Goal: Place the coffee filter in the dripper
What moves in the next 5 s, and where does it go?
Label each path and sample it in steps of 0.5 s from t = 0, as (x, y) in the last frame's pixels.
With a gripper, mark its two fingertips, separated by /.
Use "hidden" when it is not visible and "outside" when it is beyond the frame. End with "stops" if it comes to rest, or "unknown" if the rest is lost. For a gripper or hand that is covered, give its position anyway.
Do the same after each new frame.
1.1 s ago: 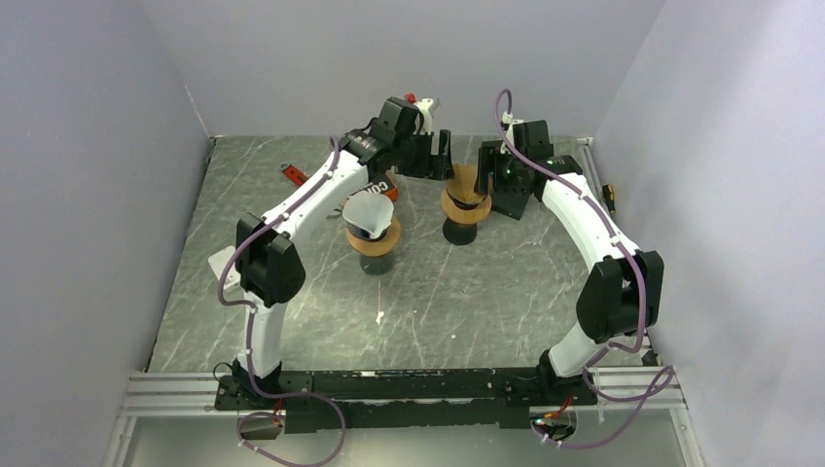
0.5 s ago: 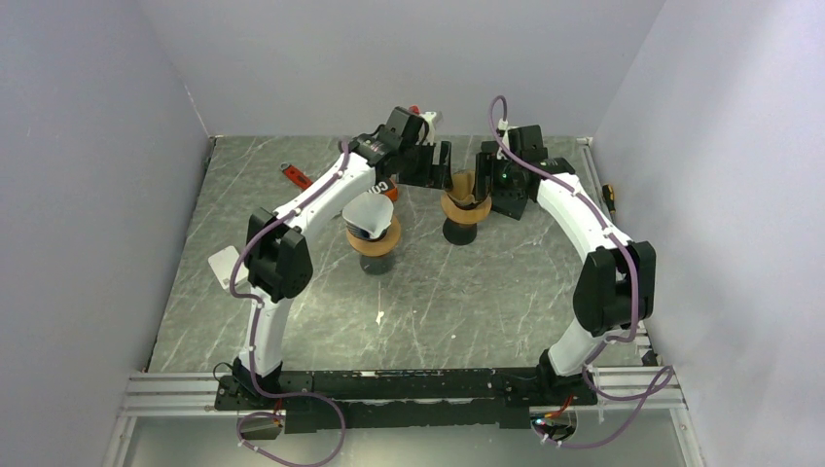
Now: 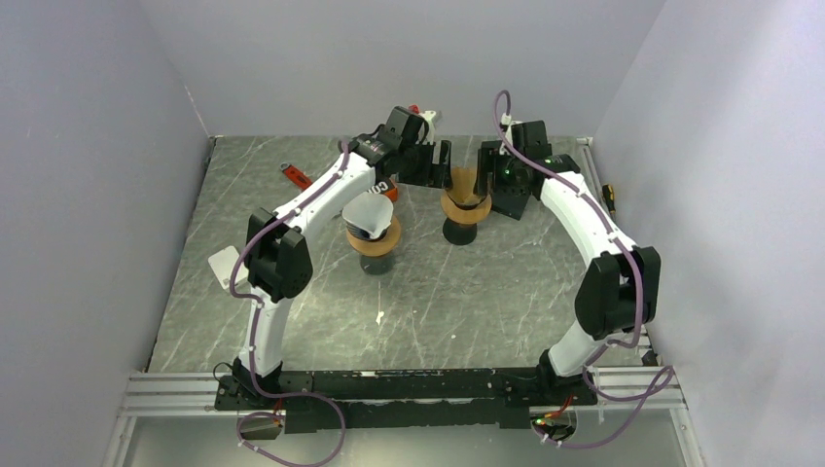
robot's left gripper: (424, 183)/(452, 186) (423, 182)/(453, 186) (428, 160)/(458, 164) (381, 140)/(410, 139) (267, 181)/(296, 167) (256, 234)/(289, 220) (253, 246)/(288, 236) (256, 240)/(291, 236) (256, 236)/(291, 232) stops
robot's right gripper: (476, 191)/(504, 191) (480, 178)/(509, 179) (485, 167)/(517, 171) (497, 158)/(531, 165) (534, 181)/(566, 199) (551, 238)/(582, 259) (564, 243)/(594, 266) (557, 233)/(589, 251) (541, 231)/(575, 244) (535, 225)/(570, 235) (535, 225)/(570, 235)

